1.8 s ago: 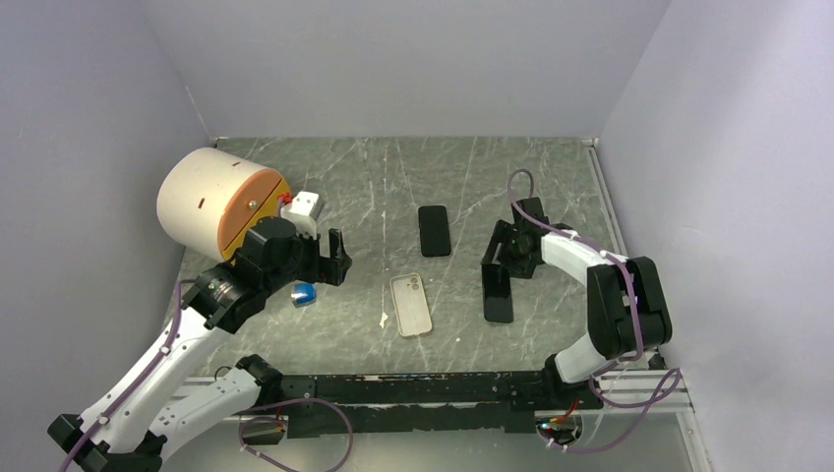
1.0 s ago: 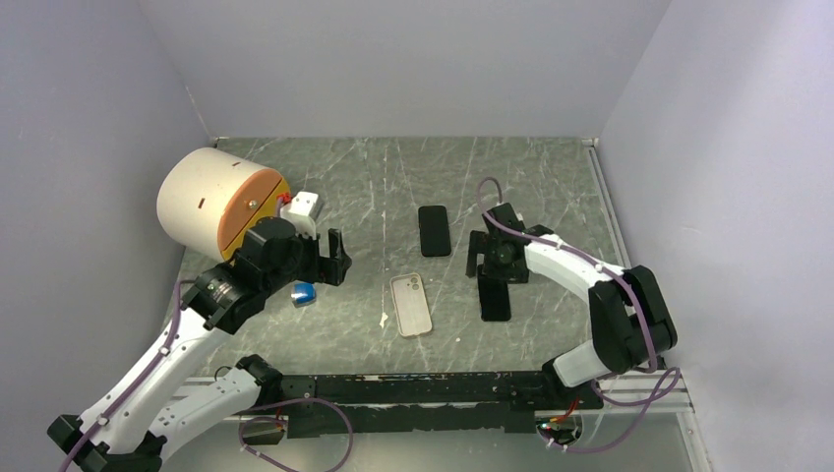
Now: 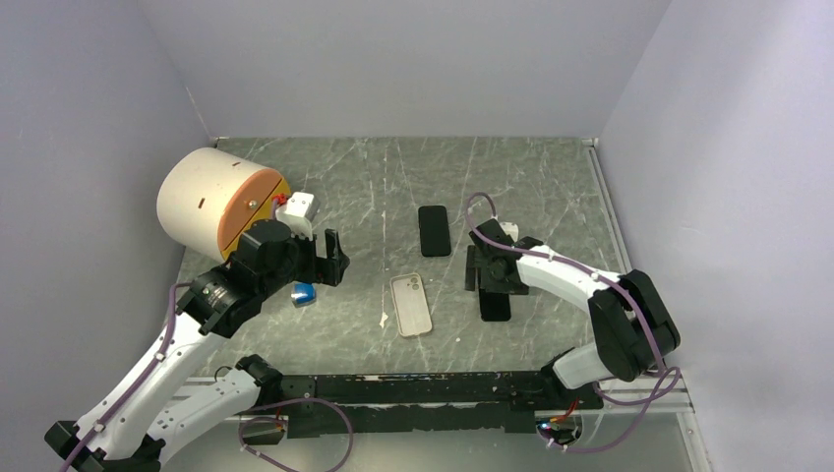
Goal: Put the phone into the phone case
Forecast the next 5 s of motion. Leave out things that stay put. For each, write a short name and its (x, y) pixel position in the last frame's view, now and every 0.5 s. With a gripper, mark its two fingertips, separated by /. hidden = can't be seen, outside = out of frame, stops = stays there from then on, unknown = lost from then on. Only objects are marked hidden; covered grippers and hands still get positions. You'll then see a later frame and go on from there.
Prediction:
black phone: (493, 292) (491, 292) (488, 291) (484, 292) (482, 292) (475, 294) (459, 297) (425, 289) (411, 293) (412, 300) (414, 306)
robot's left gripper: (310, 251)/(347, 259) (311, 251)/(348, 259) (310, 251)/(347, 259) (310, 251)/(347, 259) (310, 251)/(347, 259) (308, 251)/(345, 258) (304, 249)/(342, 256) (293, 246)/(332, 251) stops
robot's right gripper: (475, 288)/(511, 291) (475, 289)/(505, 291) (469, 289)/(504, 290) (469, 293)/(499, 293) (469, 294)/(498, 294) (463, 297)/(491, 296) (450, 300)/(478, 299) (412, 289)/(440, 288) (397, 294)/(425, 291) (397, 301)/(425, 297) (401, 307)/(429, 302)

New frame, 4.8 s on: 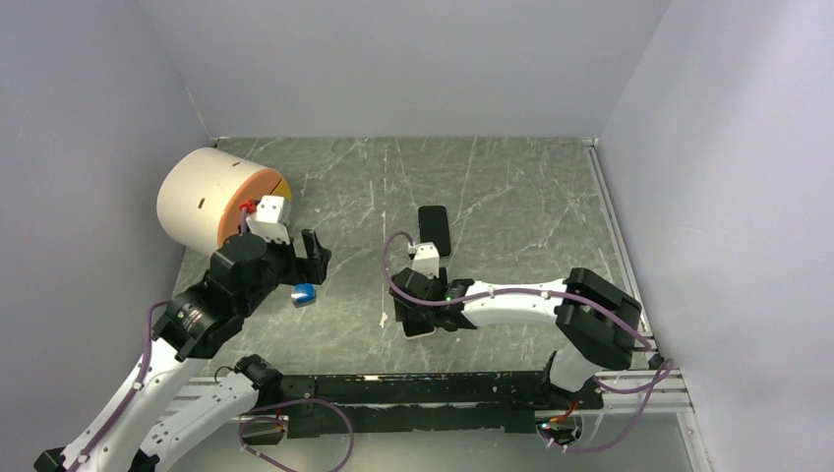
robot's left gripper: (290, 246)/(329, 251) (291, 247)/(331, 251) (295, 248)/(334, 251) (327, 266)/(360, 264) (366, 281)/(386, 275) (385, 295)/(395, 291) (397, 303)/(402, 301) (401, 305)/(403, 304) (395, 322)/(406, 318) (396, 327)/(404, 325) (408, 323)/(410, 322)
robot's right gripper: (401, 305)/(429, 300) (402, 311)/(433, 305) (402, 310)/(439, 304) (415, 294)/(441, 292) (428, 299)/(442, 299) (427, 305)/(437, 305) stops

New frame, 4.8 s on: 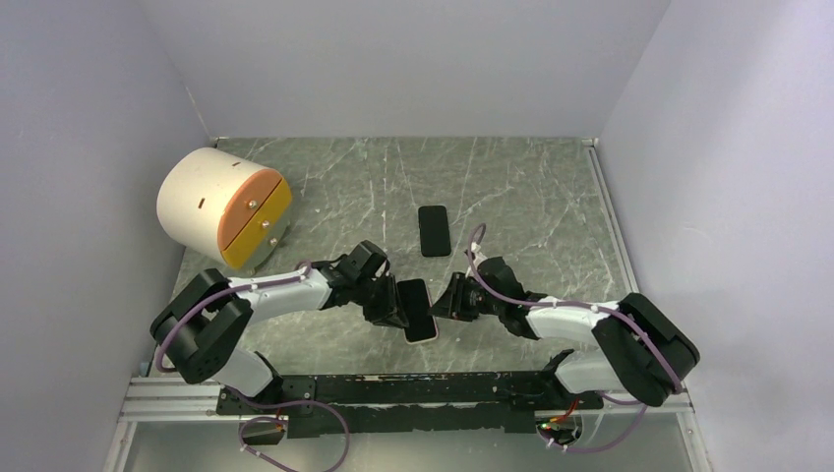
robot's left gripper: (403, 325)/(407, 324) (412, 328)/(414, 327) (408, 321)/(413, 320) (386, 294)/(396, 289) (367, 292)/(378, 285) (368, 295)/(379, 289) (377, 300)/(388, 294) (393, 306)/(402, 301) stops
robot's right gripper: (429, 311)/(435, 312) (431, 312)/(437, 312) (432, 312)/(438, 313) (417, 312)/(420, 312) (401, 328)/(404, 327) (406, 328)/(408, 328) (416, 301)/(431, 300) (420, 302)/(440, 302) (413, 303)/(433, 304) (413, 298)/(430, 304) (408, 293)/(421, 303)

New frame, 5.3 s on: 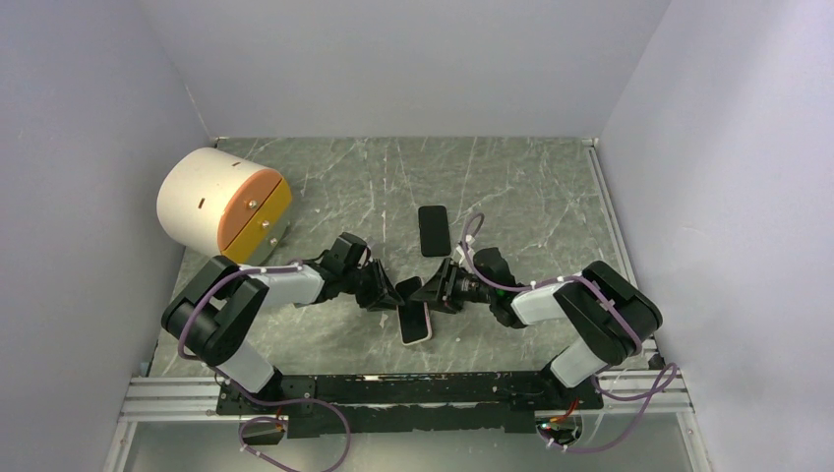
black phone: (413, 310) (412, 308) (411, 305) (404, 290) (399, 283) (398, 285) (399, 288) (400, 287) (400, 282) (400, 274) (399, 260)
clear beige phone case: (413, 312) (412, 308) (411, 305) (404, 290) (399, 283) (398, 285) (399, 288) (400, 287) (400, 282) (400, 274) (399, 260)
robot's left gripper: (398, 307)/(403, 303) (399, 309)/(405, 305) (397, 313)/(407, 306) (376, 265)/(396, 253) (384, 264)/(397, 258) (391, 258)/(393, 257) (388, 261)/(394, 258) (389, 257)/(396, 252) (391, 256)/(391, 256) (383, 263)/(395, 257) (393, 268)/(396, 266)
robot's right gripper: (410, 297)/(418, 303) (416, 303)/(419, 305) (414, 303)/(417, 304) (408, 283)/(409, 282) (404, 273)/(403, 272) (403, 277)/(402, 276) (404, 279)/(403, 279) (405, 281)/(404, 280) (405, 284)/(405, 283) (407, 268)/(407, 267) (406, 254)/(406, 253)

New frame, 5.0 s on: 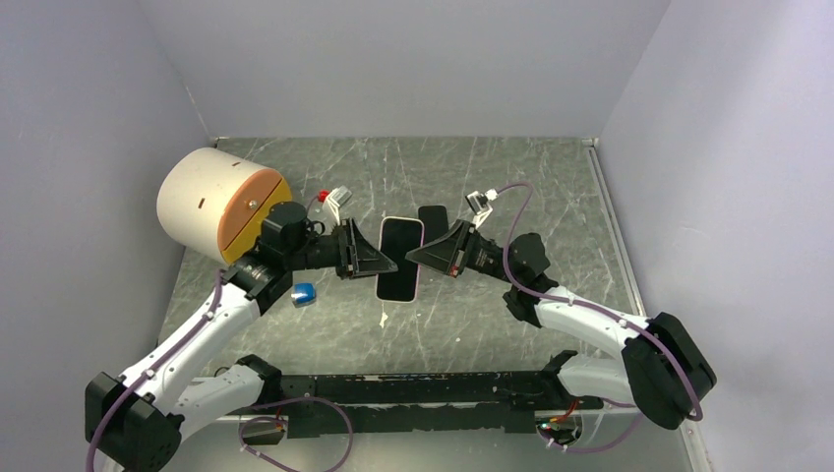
black phone: (399, 259) (401, 263) (398, 266) (397, 268) (396, 264) (395, 258) (395, 265) (396, 275) (396, 277) (395, 273) (384, 259)
clear beige phone case: (399, 259) (401, 263) (398, 266) (397, 268) (396, 264) (395, 258) (395, 265) (396, 275) (396, 277) (395, 273) (384, 260)
robot's left gripper: (393, 268)/(396, 266) (395, 271)/(396, 271) (395, 274)/(395, 274) (391, 275)/(392, 275) (391, 270)/(392, 270) (393, 263)/(394, 262) (376, 255)/(387, 252) (379, 253)/(387, 250) (380, 255)/(383, 254) (343, 256)/(374, 253) (311, 254)/(346, 259)
robot's right gripper: (406, 254)/(406, 253) (409, 253)/(411, 251) (411, 240)/(414, 239) (413, 241)/(413, 241) (409, 251)/(412, 250) (401, 261)/(402, 261) (401, 271)/(401, 270) (403, 280)/(403, 280) (403, 283)/(403, 283) (404, 278)/(405, 278) (386, 263)/(388, 263)

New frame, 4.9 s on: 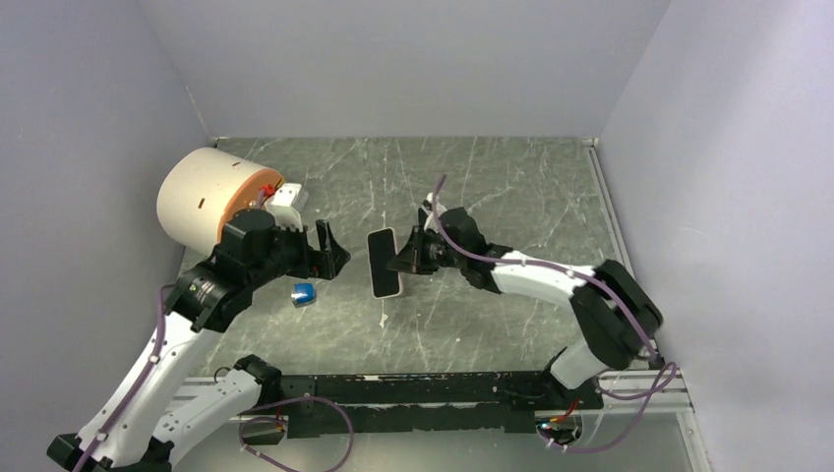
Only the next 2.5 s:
black phone: (384, 262) (384, 246) (390, 240) stops
clear beige phone case: (384, 263) (385, 248) (391, 242) stops
robot's right gripper: (390, 266)/(392, 266) (390, 247)/(392, 247) (395, 239)/(400, 240) (402, 228)/(423, 231) (433, 223)/(464, 224) (457, 227)/(489, 228)

